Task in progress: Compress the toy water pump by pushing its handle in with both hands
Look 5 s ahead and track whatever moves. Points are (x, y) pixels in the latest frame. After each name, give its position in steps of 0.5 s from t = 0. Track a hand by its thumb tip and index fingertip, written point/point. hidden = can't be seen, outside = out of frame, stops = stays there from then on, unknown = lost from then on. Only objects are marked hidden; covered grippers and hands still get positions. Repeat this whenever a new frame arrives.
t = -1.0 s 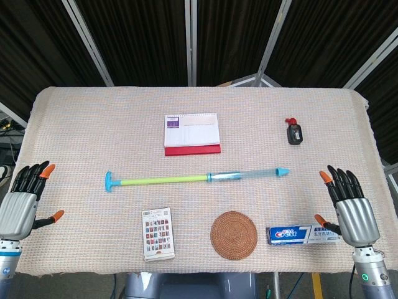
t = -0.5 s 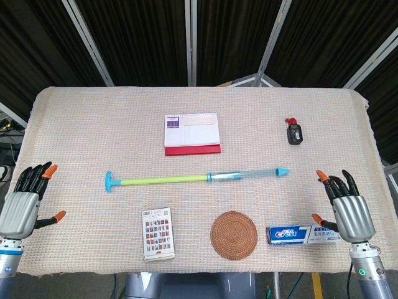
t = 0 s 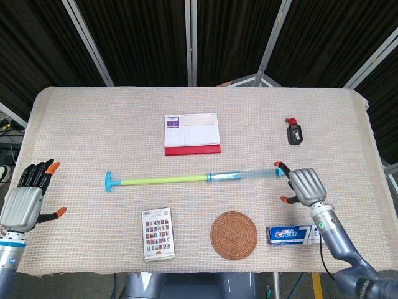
left robot hand: (66, 209)/(58, 163) (67, 207)/(61, 163) (67, 207)/(61, 162) (70, 208)/(65, 164) (75, 204)/(72, 160) (86, 198)/(91, 169) (104, 191)/(108, 178) (117, 191)/(120, 181) (121, 191)/(124, 183) (121, 191)/(123, 183) (126, 186)/(129, 177)
right robot hand: (281, 197)/(274, 164) (267, 184)/(261, 160) (264, 178)/(259, 162) (263, 178)/(261, 167) (266, 183)/(262, 173) (267, 183)/(265, 173) (268, 183)/(266, 174) (269, 182)/(266, 173) (269, 182)/(266, 173) (269, 182)/(266, 173) (261, 183)/(257, 174)

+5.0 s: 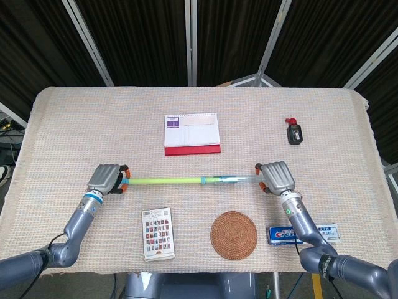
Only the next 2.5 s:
green and blue toy water pump: (199, 181) (199, 180) (201, 181) (203, 181) (208, 184) (208, 183)
left robot hand: (126, 186)/(129, 177) (136, 184)/(138, 176) (149, 187)/(151, 178) (158, 186)/(161, 178) (159, 191)/(164, 153) (129, 183)/(129, 141)
right robot hand: (261, 183)/(257, 174) (252, 183)/(249, 174) (242, 184)/(239, 175) (235, 184)/(231, 176) (236, 192)/(225, 154) (269, 186)/(262, 145)

